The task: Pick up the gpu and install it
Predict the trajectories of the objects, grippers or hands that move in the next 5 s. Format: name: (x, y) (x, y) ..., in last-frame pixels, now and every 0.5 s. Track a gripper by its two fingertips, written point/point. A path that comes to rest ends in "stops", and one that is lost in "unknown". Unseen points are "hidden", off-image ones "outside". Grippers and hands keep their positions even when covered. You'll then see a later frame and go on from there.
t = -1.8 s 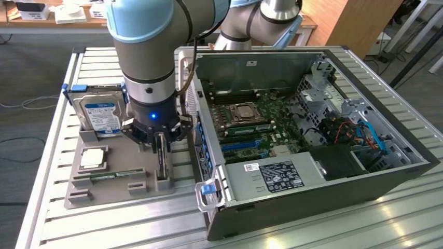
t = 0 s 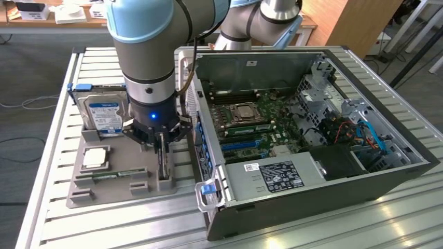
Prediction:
graphics card: (162, 152) (162, 152) (162, 151) (162, 151) (162, 149) (161, 145) (160, 139) (158, 129) (157, 119) (157, 111) (156, 103)
gripper: (166, 149)/(158, 150) (166, 149)/(158, 150) (166, 149)/(158, 150) (166, 149)/(158, 150) (166, 147)/(158, 148) (165, 143)/(157, 143) (165, 137)/(156, 137) (164, 127)/(155, 128) (163, 118)/(154, 118) (163, 109)/(153, 110) (162, 102)/(152, 102)

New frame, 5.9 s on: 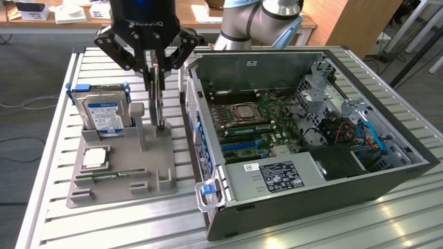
graphics card: (156, 89) (154, 80) (154, 72) (153, 68) (155, 66) (160, 66) (169, 66) (182, 65) (196, 65) (209, 64) (221, 64)
gripper: (161, 86)/(150, 87) (160, 79)/(149, 80) (159, 71)/(148, 72) (159, 66)/(147, 66) (159, 66)/(147, 66) (164, 66)/(152, 66) (175, 65)/(164, 65) (188, 65)/(177, 65) (201, 64)/(190, 64) (214, 64)/(204, 64) (227, 63)/(217, 63)

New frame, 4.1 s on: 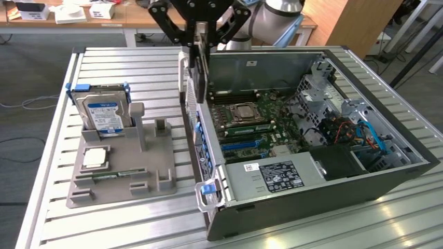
graphics card: (199, 65) (211, 64) (224, 63) (236, 63) (249, 62) (262, 61) (272, 61) (280, 60) (285, 60) (288, 60) (291, 60)
gripper: (204, 64)/(193, 64) (217, 64)/(206, 64) (230, 63)/(220, 63) (241, 63)/(231, 63) (253, 62)/(243, 62) (265, 62)/(256, 62) (277, 61)/(268, 61) (286, 61)/(277, 61) (303, 60)/(294, 60) stops

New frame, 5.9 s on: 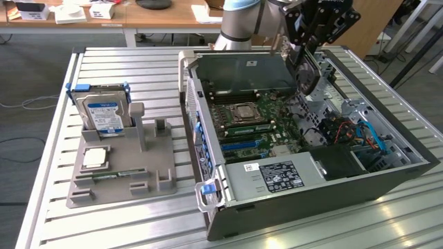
graphics card: (297, 60) (297, 60) (296, 60) (296, 60) (295, 60) (294, 60) (293, 60) (291, 60) (290, 60) stops

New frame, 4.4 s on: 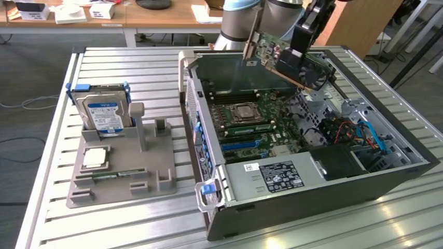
graphics card: (289, 61) (287, 61) (286, 61) (285, 62) (284, 63) (283, 63) (282, 64) stops

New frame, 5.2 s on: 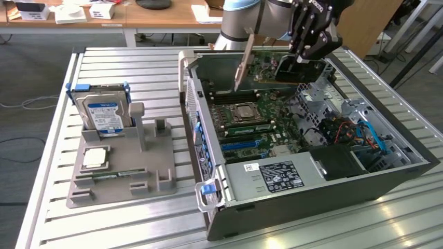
graphics card: (281, 67) (281, 68) (280, 70) (280, 73) (279, 75) (278, 77) (278, 79) (277, 81) (276, 83) (274, 85) (273, 86)
gripper: (290, 64)/(293, 70) (289, 65)/(293, 71) (289, 67)/(292, 73) (288, 69)/(292, 75) (287, 72)/(291, 77) (287, 73)/(290, 79) (286, 75)/(289, 81) (285, 76)/(289, 82) (284, 78)/(288, 84) (283, 80)/(286, 86) (282, 83)/(285, 89)

